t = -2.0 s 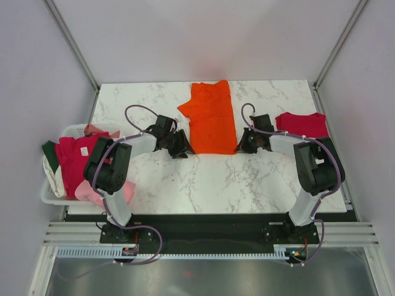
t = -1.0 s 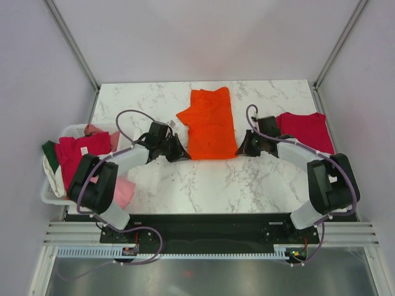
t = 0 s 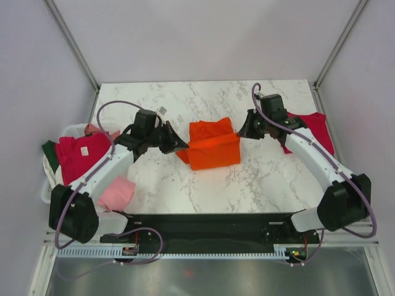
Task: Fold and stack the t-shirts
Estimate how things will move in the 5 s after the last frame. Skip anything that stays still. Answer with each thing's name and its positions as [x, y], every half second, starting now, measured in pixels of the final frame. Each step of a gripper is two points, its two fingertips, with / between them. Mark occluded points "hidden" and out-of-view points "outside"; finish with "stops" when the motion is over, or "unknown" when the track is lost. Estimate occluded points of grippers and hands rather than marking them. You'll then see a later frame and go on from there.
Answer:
orange t-shirt: [212, 144] [211, 136] stops
folded crimson t-shirt: [305, 133] [305, 133] [305, 133] [305, 133] [305, 133] [305, 133] [305, 133] [305, 133] [282, 133] [277, 133] [277, 133]
robot's left gripper: [187, 147]/[187, 147] [185, 115]/[197, 105] [182, 126]/[194, 118] [188, 132]/[199, 125] [187, 131]/[200, 124] [181, 132]/[195, 124] [177, 129]/[191, 121] [177, 129]/[191, 121] [176, 129]/[190, 122] [178, 131]/[191, 123] [182, 131]/[194, 124]
robot's right gripper: [239, 135]/[239, 135] [226, 113]/[242, 118] [230, 117]/[241, 121] [225, 120]/[234, 123] [236, 123]/[250, 127] [270, 130]/[281, 131] [276, 131]/[284, 131] [282, 134]/[282, 134] [247, 130]/[255, 130] [227, 114]/[244, 116] [225, 119]/[238, 123]

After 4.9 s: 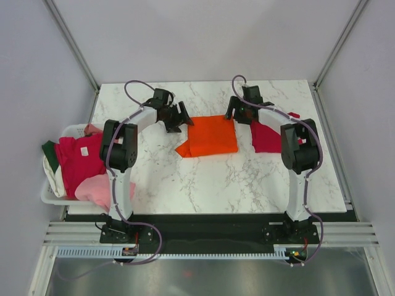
orange t-shirt: [211, 136] [211, 136] [211, 138] [215, 144] [247, 141] [278, 139] [281, 135] [279, 135] stops
robot's left gripper: [182, 131]/[194, 125] [187, 127]/[197, 122] [194, 125]/[196, 124] [194, 132]/[194, 132] [230, 135]/[230, 135] [267, 127]/[267, 127] [266, 117]/[266, 117] [232, 108]/[247, 102] [175, 102]/[191, 95] [166, 147]/[183, 142] [161, 155]/[178, 150]
robot's right gripper: [225, 118]/[238, 122] [223, 118]/[232, 121] [222, 120]/[222, 120] [225, 123]/[225, 123] [268, 124]/[268, 124] [304, 123]/[304, 123] [304, 118]/[304, 118] [304, 103]/[317, 114] [281, 111]/[286, 117] [270, 123]/[271, 125] [265, 135]/[266, 137]

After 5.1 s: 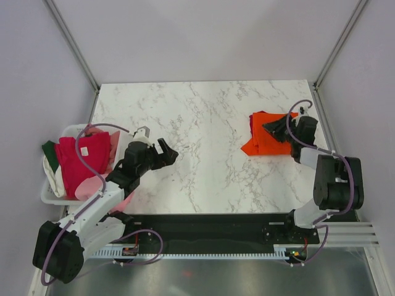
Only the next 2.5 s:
orange t-shirt: [276, 134] [276, 134] [277, 134] [284, 132] [290, 131] [297, 130]
folded crimson t-shirt: [277, 133] [277, 133] hidden hidden hidden [295, 130]
robot's right gripper: [263, 126]/[265, 128] [243, 126]/[247, 127] [252, 139]/[254, 139] [262, 136]/[270, 137] [249, 128]/[266, 129] [252, 147]/[271, 149]

